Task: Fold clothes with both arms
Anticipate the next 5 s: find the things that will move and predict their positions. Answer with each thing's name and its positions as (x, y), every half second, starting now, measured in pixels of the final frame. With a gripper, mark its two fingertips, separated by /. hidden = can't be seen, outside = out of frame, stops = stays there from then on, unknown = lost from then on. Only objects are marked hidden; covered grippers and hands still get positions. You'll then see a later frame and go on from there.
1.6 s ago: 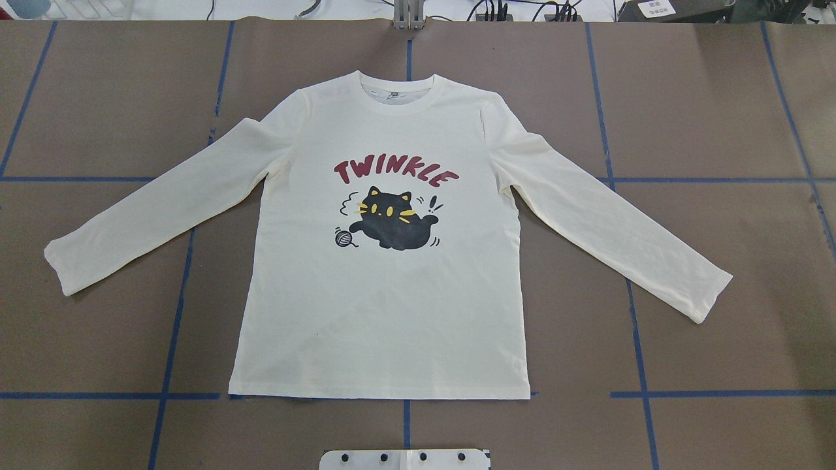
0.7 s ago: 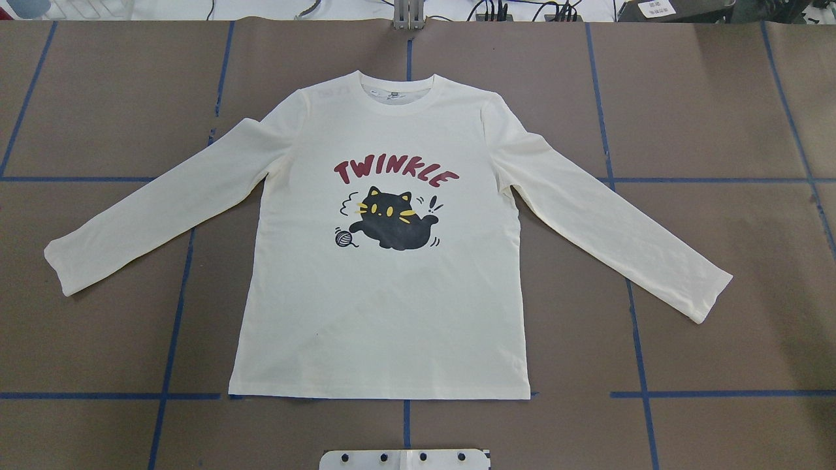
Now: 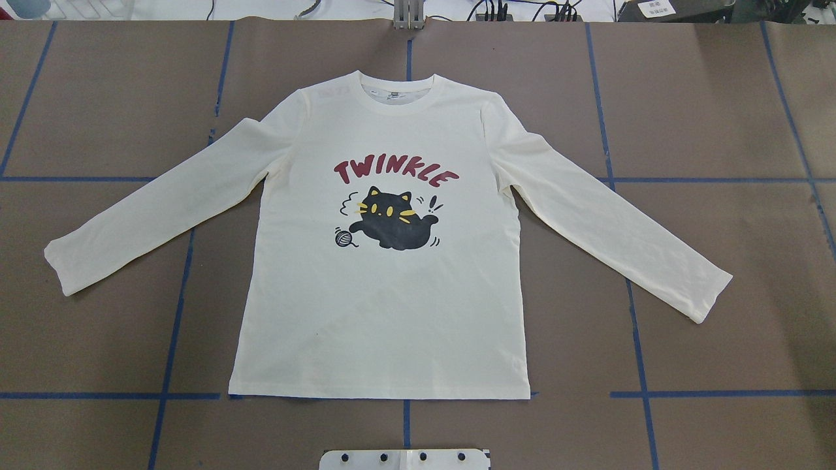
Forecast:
white long-sleeve shirt: (388, 242) (388, 242) (388, 242) (388, 242) (388, 242) (388, 242) (388, 242) (386, 241) (382, 240) (371, 239) (365, 239)
robot's right gripper: outside (797, 230)/outside (738, 258)/(772, 260) (727, 271)/(755, 272) (718, 277)/(744, 277) (710, 274)/(732, 274) (719, 273)/(722, 273) (713, 268)/(713, 268) (663, 224)/(664, 224) (542, 138)/(543, 138) (409, 107)/(409, 107)

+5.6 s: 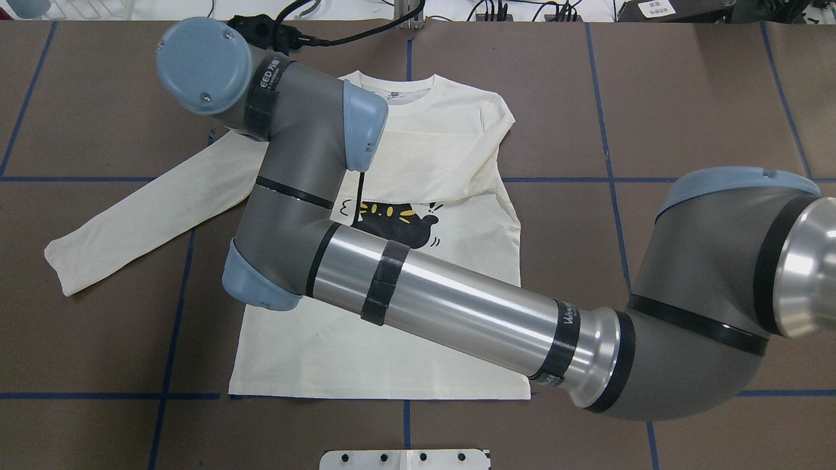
robot's left gripper: outside outside outside outside outside/(29, 211) (5, 213)/(38, 251) (31, 246)/(62, 280) (49, 268)/(74, 297) (55, 276)/(77, 302) (66, 283)/(69, 286) (76, 267)/(77, 267)
robot's right gripper: (282, 131)/(282, 131) (249, 131)/(278, 140) (307, 116)/(361, 133) (446, 100)/(504, 112) (546, 128)/(604, 131) (690, 169)/(741, 164) (799, 195)/outside (809, 195)/outside stops

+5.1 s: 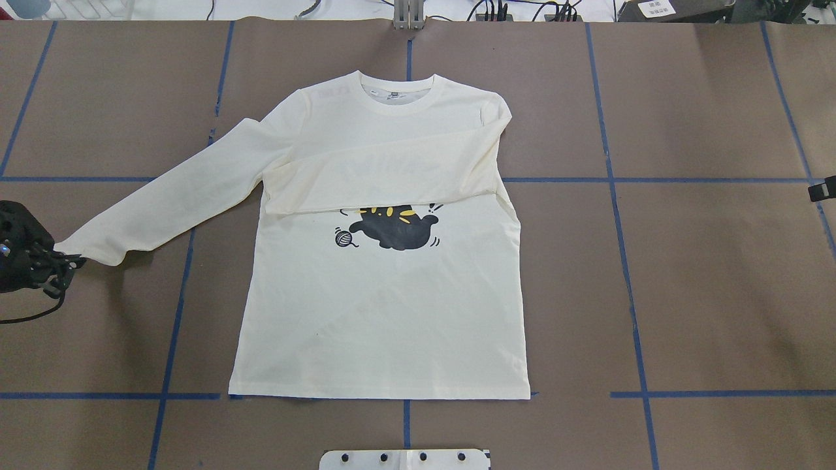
white long-sleeve shirt: (363, 239) (372, 239) (380, 239) (386, 241) stops
robot's left gripper: (81, 259)/(82, 260) (147, 181)/(147, 182) (277, 118)/(277, 118) (416, 122)/(417, 122) (471, 175)/(473, 175) (467, 182)/(504, 189) (400, 180)/(449, 203) (305, 163)/(350, 195) (245, 136)/(284, 175) (221, 127)/(259, 168) (220, 128)/(258, 168)
robot's right gripper: (812, 194)/outside (812, 195)/outside (810, 193)/outside (808, 191)/outside (809, 192)/outside (805, 187)/outside (734, 164)/(779, 154) (601, 162)/(651, 155) (495, 165)/(550, 161) (433, 166)/(482, 165) (429, 177)/(474, 173)

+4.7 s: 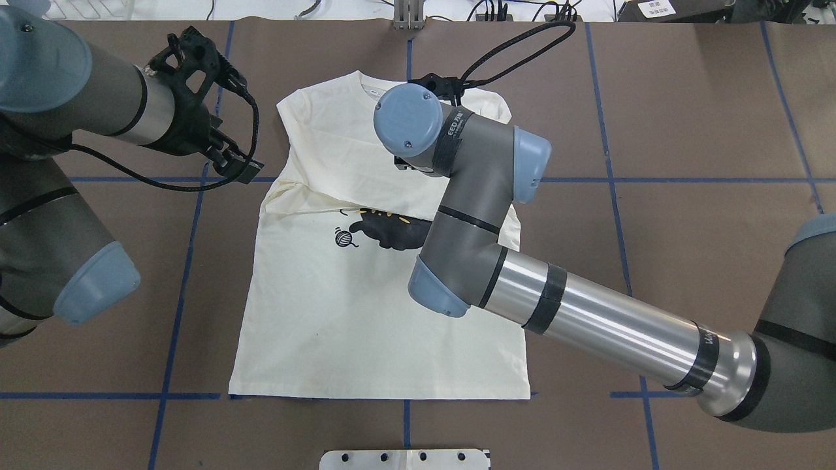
robot's left gripper: (221, 127)/(258, 167) (220, 128)/(258, 168) (220, 128)/(258, 168) (220, 129)/(258, 168) (221, 128)/(260, 167) (222, 138)/(266, 171) (227, 206)/(274, 224) (239, 299)/(287, 304) (236, 357)/(265, 355) (228, 373)/(257, 372) (225, 382)/(254, 381)
robot's right gripper: (425, 168)/(473, 166) (436, 182)/(479, 177) (447, 192)/(489, 185) (475, 199)/(516, 188) (512, 204)/(552, 186) (515, 206)/(563, 188) (502, 249)/(557, 252) (485, 315)/(537, 335) (501, 338)/(550, 360) stops

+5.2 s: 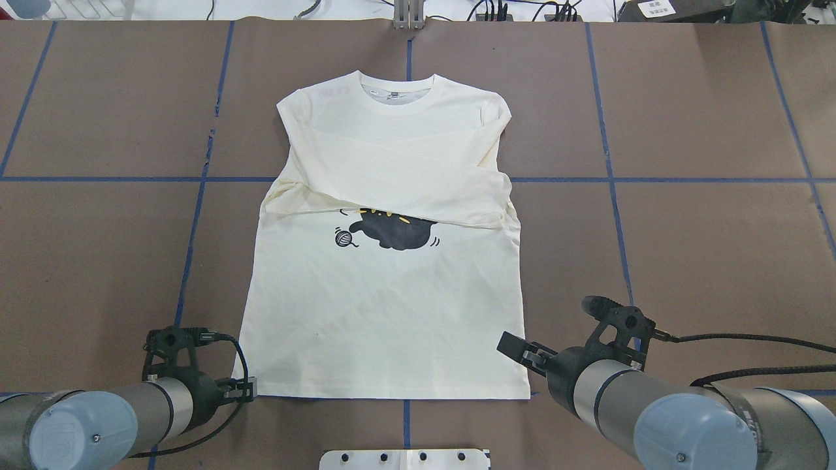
white long-sleeve shirt: (388, 243) (388, 243) (388, 243) (388, 243) (388, 243) (388, 243) (388, 243) (388, 243) (388, 243) (390, 257) (391, 286)
robot's left gripper: (228, 383)/(254, 382) (242, 384)/(243, 384) (245, 383)/(246, 383) (249, 382)/(250, 382) (251, 382)/(252, 382) (251, 382)/(251, 382) (250, 382)/(251, 382) (250, 382)/(251, 382) (250, 382)/(251, 382) (254, 387)/(255, 387) (224, 429)/(225, 429)
robot's right gripper: (506, 341)/(555, 363) (507, 343)/(556, 365) (512, 367)/(558, 386) (516, 379)/(554, 394) (516, 383)/(547, 394) (511, 385)/(539, 395) (515, 381)/(537, 388) (516, 382)/(537, 389) (516, 385)/(521, 386) (524, 381)/(525, 381) (566, 407)/(568, 407)

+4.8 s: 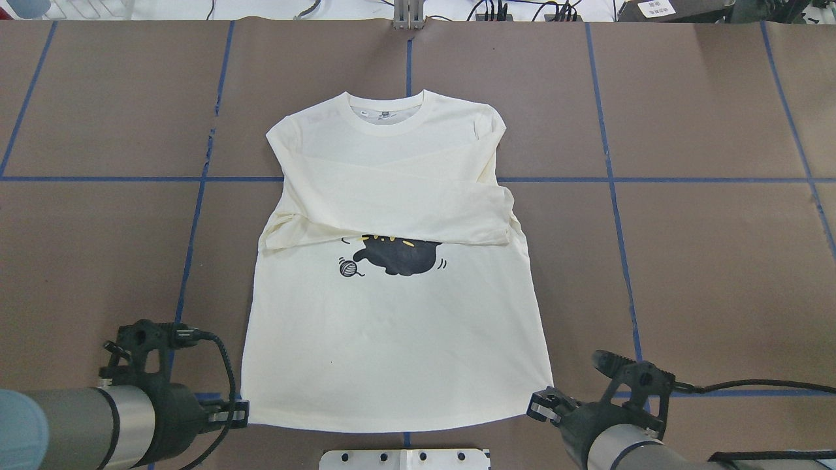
white long-sleeve shirt: (392, 273) (390, 305) (384, 244) (383, 230) (382, 226) (381, 223) stops
robot's left gripper: (245, 408)/(246, 408) (215, 416)/(216, 416) (229, 258)/(230, 258) (236, 171)/(237, 171) (255, 157)/(256, 157) (259, 157)/(259, 157) (251, 152)/(270, 158) (201, 185)/(245, 202) (210, 257)/(250, 268) (242, 285)/(277, 292) (260, 287)/(265, 289)
robot's right gripper: (549, 394)/(550, 394) (578, 390)/(580, 390) (532, 272)/(533, 272) (523, 183)/(524, 183) (497, 153)/(497, 154) (499, 153)/(499, 154) (495, 144)/(508, 148) (493, 141)/(535, 153) (496, 142)/(542, 154) stops

